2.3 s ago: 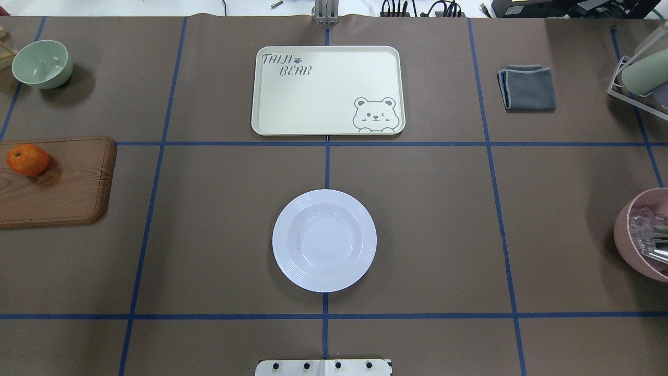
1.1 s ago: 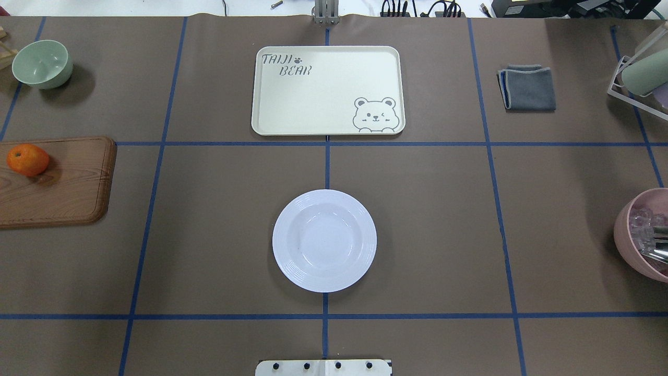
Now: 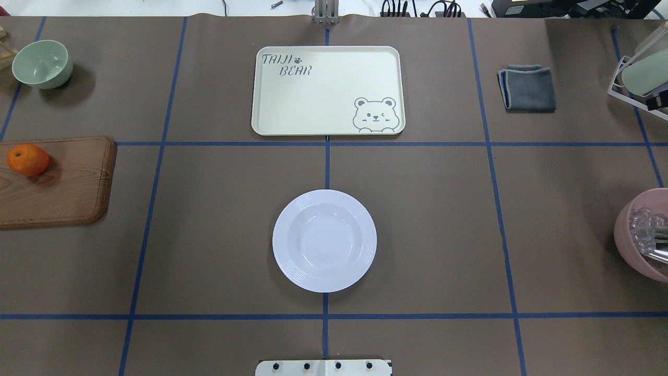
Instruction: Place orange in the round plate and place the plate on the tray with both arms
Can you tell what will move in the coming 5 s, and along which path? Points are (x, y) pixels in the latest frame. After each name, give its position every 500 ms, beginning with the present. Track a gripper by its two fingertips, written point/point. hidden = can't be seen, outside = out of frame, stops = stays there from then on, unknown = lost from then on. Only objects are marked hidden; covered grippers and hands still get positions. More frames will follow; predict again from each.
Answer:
orange: (28, 160) (28, 160) (28, 160) (29, 160) (32, 159) (65, 140) (148, 130) (249, 163) (306, 200) hidden hidden
robot's left gripper: outside outside outside/(30, 150) (8, 153)/(41, 162) (19, 155)/(44, 163) (48, 133)/(74, 138) (137, 130)/(167, 129) (243, 165)/(276, 162) (300, 216)/(331, 213) (310, 242)/(341, 240) (309, 241)/(347, 238)
robot's right gripper: (650, 104)/outside (587, 122)/(626, 117) (580, 125)/(620, 120) (580, 126)/(620, 121) (581, 127)/(621, 122) (579, 126)/(619, 121) (563, 118)/(602, 116) (524, 109)/(562, 115) (480, 107)/(517, 121) (472, 109)/(509, 123) (468, 111)/(504, 125)

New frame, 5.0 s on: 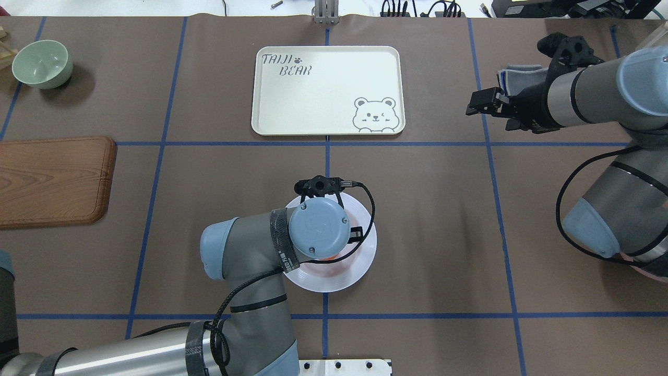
orange: hidden (326, 243) (326, 243) (326, 243) (326, 243) (326, 243) (326, 243) (329, 230) (333, 214) (327, 199) (318, 164)
white round plate: (325, 240) (325, 240) (325, 240) (325, 240) (325, 240) (325, 240) (325, 240) (323, 233) (321, 224) (319, 211) (319, 178)
robot's left gripper: (310, 241)/(346, 239) (294, 208)/(337, 205) (176, 124)/(222, 130) (16, 73)/(62, 89) outside outside outside stops
robot's right gripper: (468, 111)/(505, 124) (452, 119)/(488, 136) (404, 156)/(437, 178) (371, 215)/(396, 242) (363, 242)/(386, 271) (355, 253)/(376, 281) (348, 255)/(367, 278) (351, 246)/(365, 265) (352, 240)/(356, 247) (349, 219)/(350, 222) (352, 190)/(354, 193)

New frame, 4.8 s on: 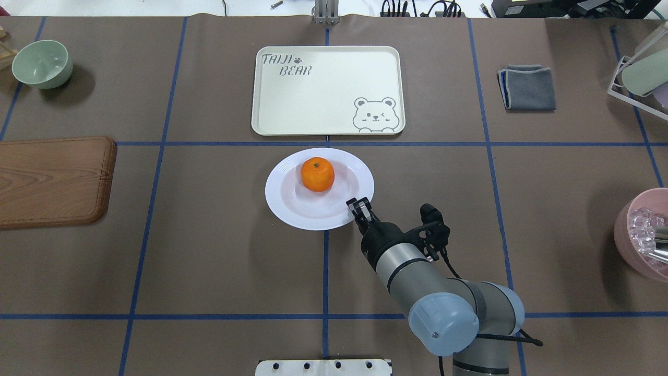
orange: (317, 174) (318, 144) (320, 65) (321, 50) (325, 57) (328, 66) stops
white round plate: (319, 188) (319, 159) (320, 77) (319, 60) (322, 66) (324, 75) stops
robot's right gripper: (351, 203)/(352, 206) (352, 151)/(353, 154) (346, 95)/(347, 99) (339, 73)/(340, 76) (344, 82)/(345, 85) (337, 91)/(343, 104) (331, 86)/(357, 112) (375, 75)/(412, 89) (509, 56)/(553, 54) outside outside

